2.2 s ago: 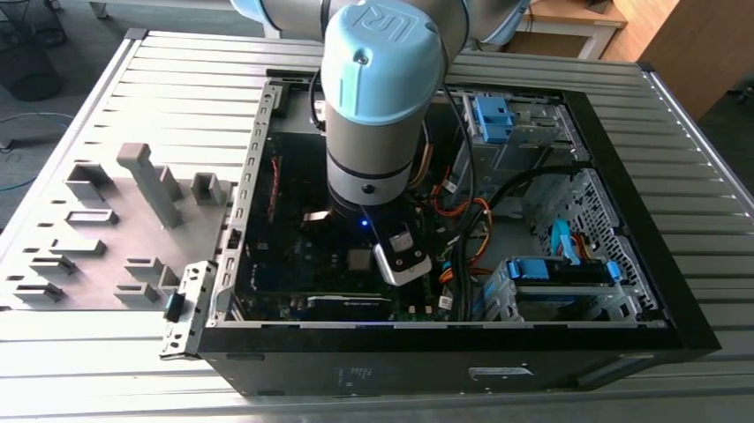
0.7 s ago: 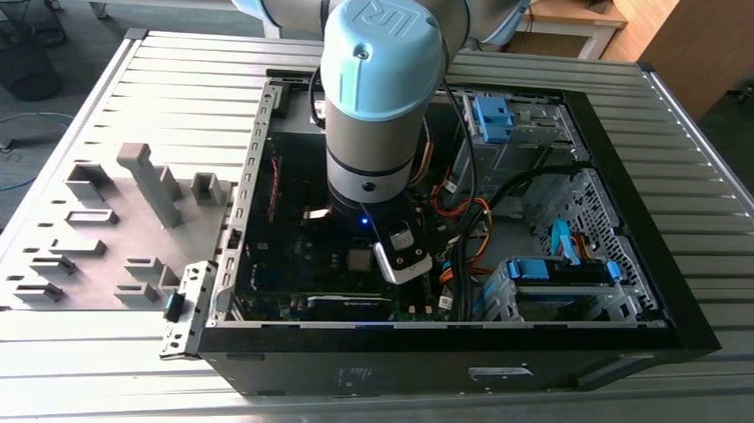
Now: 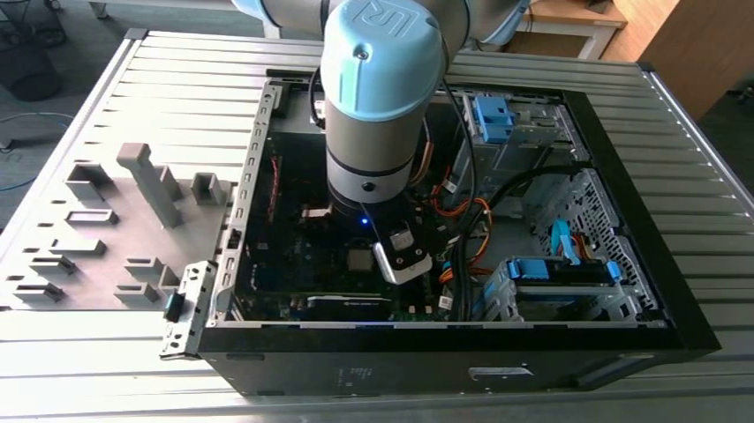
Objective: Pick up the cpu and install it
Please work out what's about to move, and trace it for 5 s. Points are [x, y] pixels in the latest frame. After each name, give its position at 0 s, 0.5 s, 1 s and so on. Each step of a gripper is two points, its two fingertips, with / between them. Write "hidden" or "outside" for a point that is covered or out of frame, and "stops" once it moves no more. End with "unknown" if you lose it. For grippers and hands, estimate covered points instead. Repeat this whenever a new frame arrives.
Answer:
gripper: [379, 258]/[343, 256] [379, 258]/[343, 256] [371, 258]/[351, 257] [363, 258]/[359, 258] stops

